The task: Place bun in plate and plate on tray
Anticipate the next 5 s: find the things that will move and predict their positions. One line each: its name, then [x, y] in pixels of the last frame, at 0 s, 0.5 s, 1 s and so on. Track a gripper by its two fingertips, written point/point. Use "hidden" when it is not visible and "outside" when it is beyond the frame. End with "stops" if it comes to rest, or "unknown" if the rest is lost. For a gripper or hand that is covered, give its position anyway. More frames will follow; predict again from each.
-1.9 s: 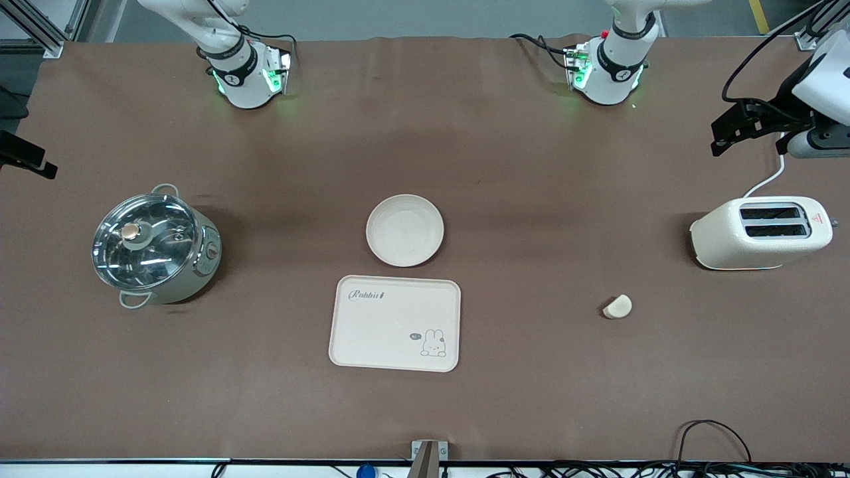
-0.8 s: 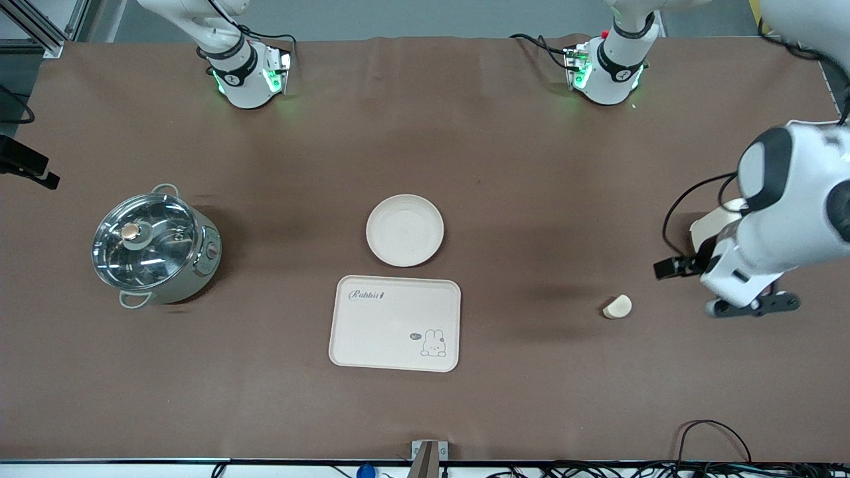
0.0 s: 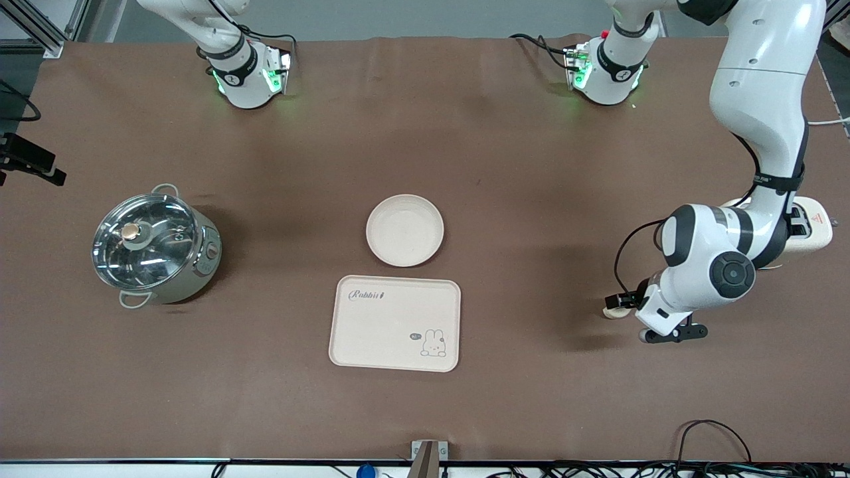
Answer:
small white bun: [618, 307] [618, 307] [618, 307] [598, 305] [507, 280] hidden hidden hidden [413, 223] stops
robot's left gripper: [611, 305]/[645, 301] [604, 312]/[631, 309] [605, 313]/[624, 310] [588, 311]/[603, 308] [496, 282]/[511, 277] [416, 233]/[431, 227] [396, 229]/[418, 218] [394, 240]/[427, 223] [517, 262]/[560, 245] [671, 244]/[724, 234] [709, 191]/[768, 187]
robot's right gripper: [6, 180]/[62, 180] [6, 178]/[62, 177] outside/[56, 160] [3, 161]/[62, 159] outside/[59, 154] [1, 165]/[62, 162] [6, 170]/[67, 165] [8, 171]/[69, 167] [53, 176]/[110, 171] [179, 216]/[224, 216] [278, 223]/[315, 223]

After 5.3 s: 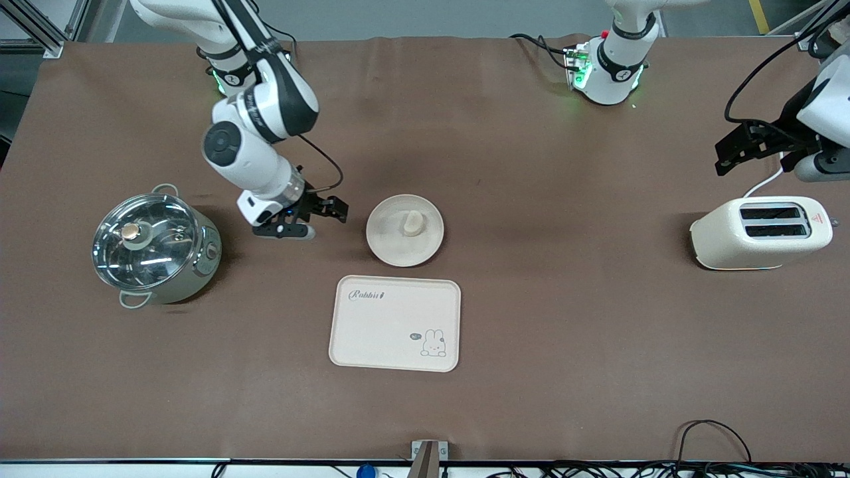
small white bun: [413, 223] [413, 223] [414, 226] [420, 238] [427, 248] [428, 259] [422, 274] [405, 316] [405, 336] [418, 337] [420, 336]
round cream plate: [405, 230] [405, 230] [406, 232] [408, 238] [410, 239] [408, 243] [402, 256] [384, 298] [385, 318] [396, 321] [397, 321]
robot's right gripper: [308, 219]/[342, 219] [343, 219]/[374, 220] [360, 226]/[377, 227] [370, 231]/[371, 231] [372, 231]/[373, 231] [376, 233]/[377, 233] [364, 245]/[366, 245] [345, 288]/[346, 288] [350, 312]/[351, 312] [356, 311]/[360, 311] [343, 302]/[367, 307]

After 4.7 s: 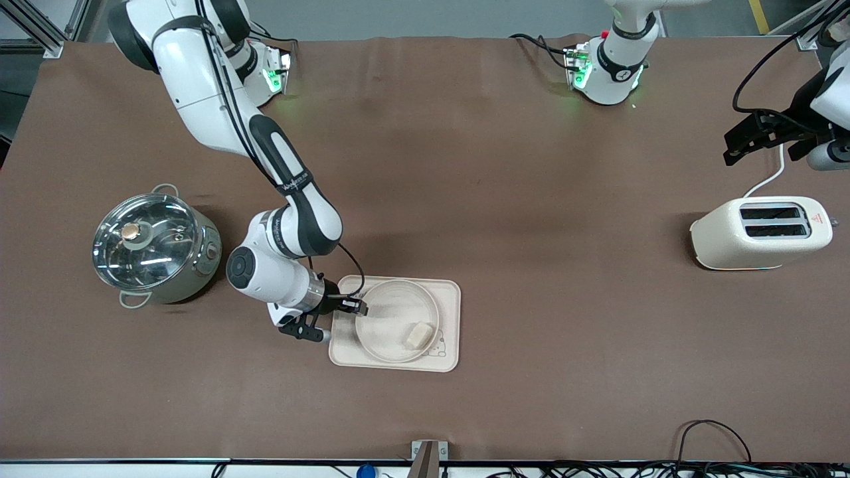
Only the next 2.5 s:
robot's left gripper: [729, 160]/[788, 156] [728, 161]/[787, 157] [728, 161]/[788, 157] [728, 160]/[787, 156] [722, 144]/[783, 141] [721, 141]/[782, 138]
robot's right gripper: [352, 309]/[365, 311] [323, 300]/[354, 305] [257, 307]/[295, 308] [139, 283]/[186, 281] [26, 221]/[75, 223] [35, 199]/[87, 203]

